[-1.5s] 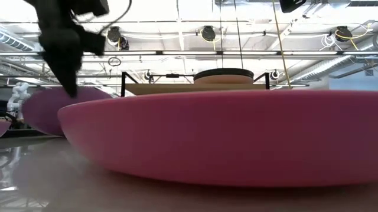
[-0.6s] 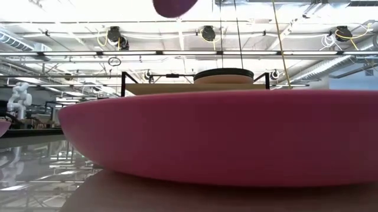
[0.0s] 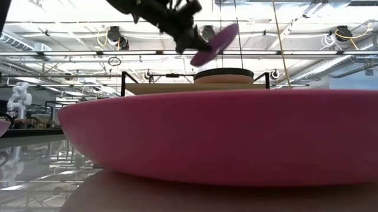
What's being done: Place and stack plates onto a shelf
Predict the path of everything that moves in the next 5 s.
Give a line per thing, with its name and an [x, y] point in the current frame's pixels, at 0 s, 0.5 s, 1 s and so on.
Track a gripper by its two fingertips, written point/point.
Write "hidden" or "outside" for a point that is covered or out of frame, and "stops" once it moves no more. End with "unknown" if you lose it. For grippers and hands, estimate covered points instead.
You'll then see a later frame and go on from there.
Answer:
purple plate: [215, 45] [218, 53] [220, 62] [223, 70] [224, 73] stops
robot's left gripper: [211, 48]/[211, 48] [210, 56]/[211, 57] [213, 50]/[214, 52] [212, 50]/[214, 53] [209, 28]/[215, 26] outside outside outside outside outside outside
robot's right gripper: outside outside outside outside outside outside outside outside [361, 14]/[342, 29] outside outside

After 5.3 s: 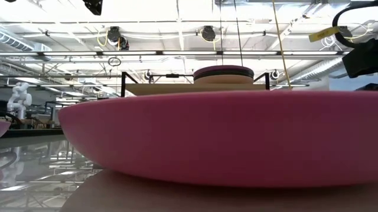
pink plate: hidden hidden [371, 61] hidden hidden [207, 8] [177, 28] [165, 56] [166, 60] [167, 64] [166, 71]
robot's right gripper: outside outside outside [279, 3]/[279, 3] outside [231, 3]/[231, 3] [201, 37]/[201, 37] [189, 66]/[189, 66] [190, 70]/[190, 70] stops

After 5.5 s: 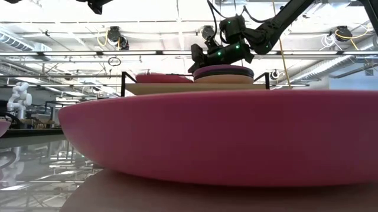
robot's left gripper: outside outside outside [151, 32]/[144, 30] [141, 98]/[127, 104] [150, 124]/[139, 130] [151, 124]/[140, 131] [144, 103]/[132, 108] [136, 135]/[124, 141] [141, 113]/[141, 114] [150, 30]/[149, 30]
robot's right gripper: [189, 71]/[192, 73] [186, 38]/[188, 40] outside outside outside outside outside stops

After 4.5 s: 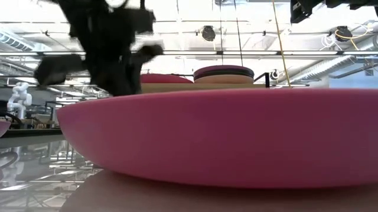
beige plate: hidden hidden [166, 57] [164, 62] [164, 68] [165, 77] stops
robot's left gripper: [141, 113]/[141, 114] [150, 30]/[149, 30] [160, 54]/[160, 54] [160, 58]/[160, 58] [160, 57]/[158, 60] [158, 48]/[156, 52] outside outside outside outside outside
robot's right gripper: outside outside outside outside outside outside outside outside outside [264, 46]/[257, 52] [260, 88]/[254, 92]

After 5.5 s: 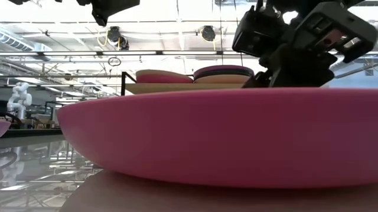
pink plate: [241, 137] [241, 137] [252, 134] [270, 130] [258, 106] [225, 67] [192, 29] [175, 31] [170, 58] [167, 71] [166, 73]
robot's left gripper: [140, 0]/outside [140, 0]/outside [139, 3]/outside [139, 5]/outside outside outside outside outside outside outside [108, 34]/[92, 20]
robot's right gripper: [263, 117]/[250, 124] [258, 118]/[248, 125] [262, 147]/[253, 149] [256, 143]/[248, 146] [226, 114]/[226, 114] [197, 41]/[197, 41] [199, 29]/[199, 29] [192, 31]/[192, 31] [187, 63]/[187, 63] [186, 63]/[189, 66] outside

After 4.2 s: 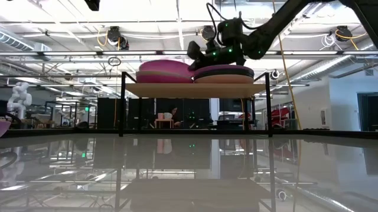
purple plate: [2, 128] [2, 128] [2, 128] [4, 123] [18, 97] [31, 71] [151, 21] [167, 45] [166, 67] [165, 75] [165, 75]
robot's left gripper: outside outside [81, 64]/[50, 49] [28, 125]/outside [20, 143]/outside [59, 91]/[58, 91] [156, 15]/[156, 15] [153, 45]/[153, 45] [151, 68]/[152, 68] [149, 62]/[154, 59] outside
robot's right gripper: [189, 69]/[189, 69] [181, 44]/[184, 51] outside outside outside outside outside/[299, 4] outside/[299, 4] outside/[299, 4] [303, 15]/[290, 26] [283, 64]/[280, 66]

